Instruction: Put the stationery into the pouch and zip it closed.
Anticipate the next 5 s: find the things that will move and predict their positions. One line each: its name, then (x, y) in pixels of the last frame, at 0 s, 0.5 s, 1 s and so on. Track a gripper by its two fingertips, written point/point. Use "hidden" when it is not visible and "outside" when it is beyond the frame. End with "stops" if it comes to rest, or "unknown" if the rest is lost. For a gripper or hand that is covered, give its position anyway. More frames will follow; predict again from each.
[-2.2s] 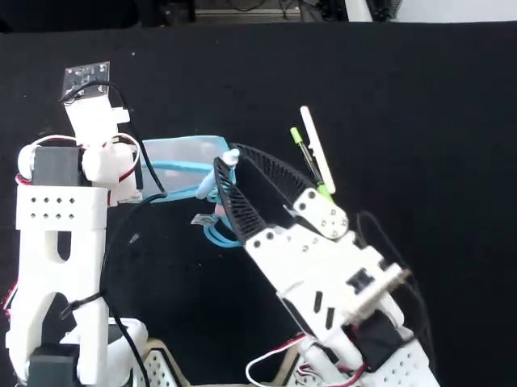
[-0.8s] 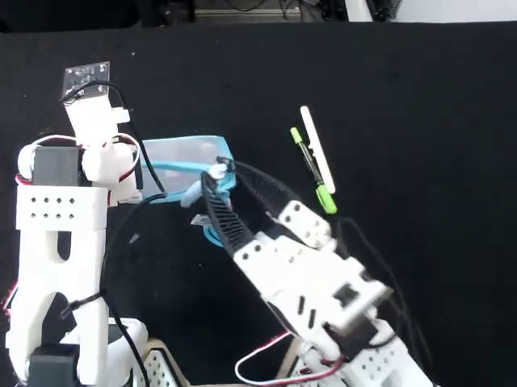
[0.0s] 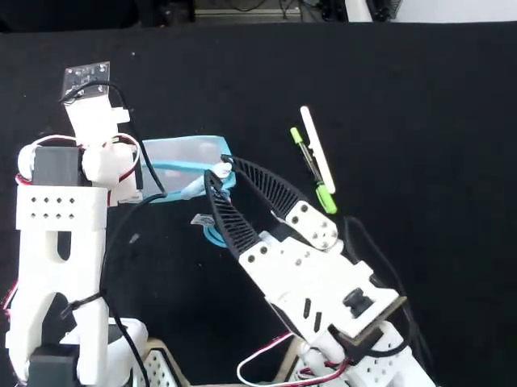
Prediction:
light blue pen: (205, 181) (200, 172) (196, 166) hidden hidden hidden hidden hidden hidden hidden hidden
green and black pen: (314, 171) (314, 171) (314, 171) (314, 171) (314, 171) (314, 171) (314, 171) (313, 171) (307, 180) (304, 193) (311, 194)
right gripper: (206, 171)/(222, 156) (200, 163)/(215, 150) (186, 176)/(202, 156) (182, 197)/(203, 167) (264, 141)/(282, 134) (299, 150)/(322, 144) (310, 157)/(330, 153) (309, 162)/(329, 157) (306, 174)/(323, 165) (304, 185)/(321, 173) (303, 184)/(319, 171)

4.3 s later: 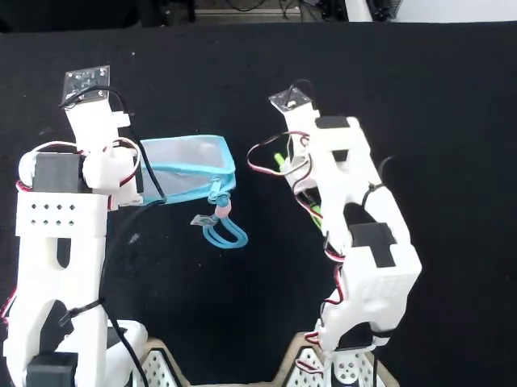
green and black pen: (301, 193) (308, 193) (315, 194) hidden hidden hidden (316, 244) hidden (246, 165) (221, 174) (197, 183)
right gripper: (305, 185)/(322, 173) (304, 184)/(320, 172) (303, 184)/(318, 171) (301, 185)/(315, 172) (300, 196)/(312, 184) (302, 226)/(311, 216) (301, 234)/(310, 225) (304, 179)/(314, 168) (233, 167)/(249, 154) (211, 180)/(223, 166) (188, 194)/(198, 178)

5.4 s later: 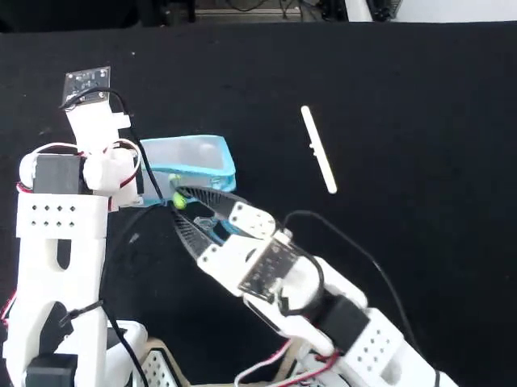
green and black pen: (178, 190) (178, 186) (179, 182) (179, 177) stops
white pen: (318, 149) (318, 149) (318, 149) (318, 149) (318, 149) (318, 149) (317, 168) (317, 197) (315, 201) (312, 205) (305, 190)
right gripper: (170, 205)/(178, 188) (219, 194)/(231, 180) (267, 184)/(284, 173) (315, 173)/(337, 165) (315, 166)/(333, 160) (316, 159)/(329, 156) (314, 175)/(326, 171) (312, 199)/(324, 194) (308, 201)/(319, 195) (305, 202)/(315, 196) (300, 192)/(310, 185)

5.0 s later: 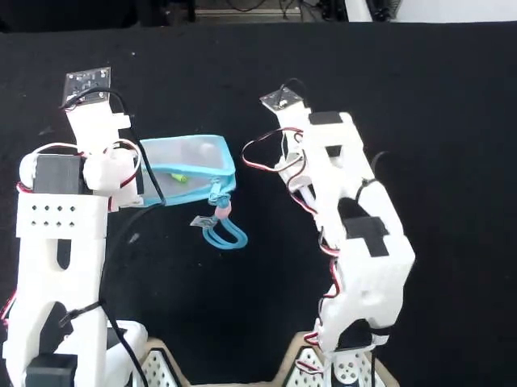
white pen: (305, 190) (309, 198) (313, 193) (285, 184) (236, 174) (194, 168) (183, 178) (174, 186) hidden hidden hidden
right gripper: (300, 192)/(310, 185) (302, 192)/(312, 185) (300, 174)/(311, 166) (269, 166)/(282, 156) (220, 164)/(233, 150) (180, 166)/(193, 150) (177, 183)/(188, 168) (177, 199)/(190, 180) (191, 211)/(218, 176) (209, 218)/(236, 190) (209, 216)/(231, 198)

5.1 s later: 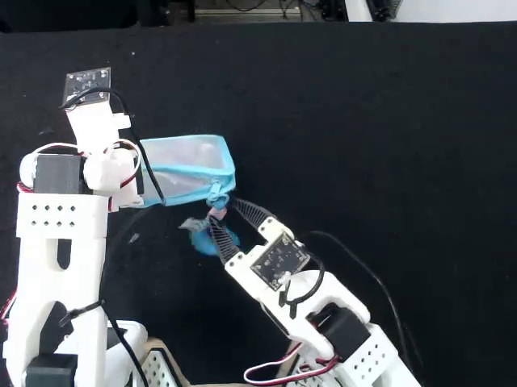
right gripper: (209, 215)/(229, 199) (208, 214)/(235, 192) (208, 213)/(232, 189) (204, 213)/(219, 200) (207, 208)/(224, 198) (208, 207)/(225, 198) (204, 202)/(220, 193) (205, 205)/(219, 197) (208, 201)/(217, 196) (208, 200)/(217, 194) (229, 175)/(237, 168)

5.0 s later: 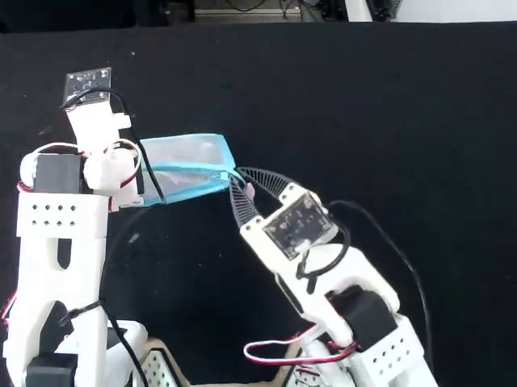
right gripper: (229, 175)/(237, 168) (208, 152)/(217, 145) (214, 170)/(223, 162) (212, 196)/(227, 182) (214, 217)/(237, 197) (233, 222)/(264, 189) (229, 207)/(266, 176) (229, 206)/(244, 193) (229, 206)/(240, 196) (212, 212)/(225, 200) (209, 210)/(227, 198)

